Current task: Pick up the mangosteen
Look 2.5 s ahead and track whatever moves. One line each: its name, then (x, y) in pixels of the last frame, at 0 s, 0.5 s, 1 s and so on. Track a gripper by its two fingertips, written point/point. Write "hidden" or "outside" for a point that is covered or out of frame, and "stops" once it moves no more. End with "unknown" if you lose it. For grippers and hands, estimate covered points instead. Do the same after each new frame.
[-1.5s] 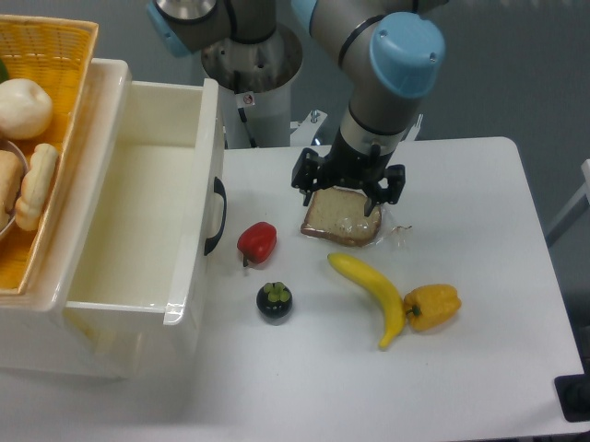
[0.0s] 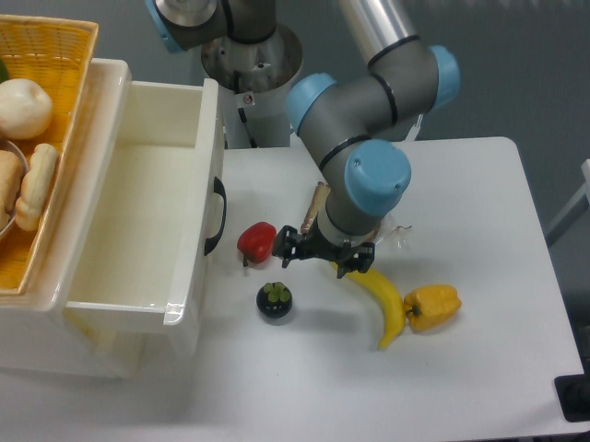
dark purple mangosteen: (275, 301) (275, 301) (275, 301) (275, 301) (277, 301) (290, 302)
gripper: (337, 273)/(286, 264) (320, 287)/(271, 277) (302, 307)/(255, 295) (299, 308)/(253, 296) (296, 305)/(258, 295) (293, 307)/(271, 301)

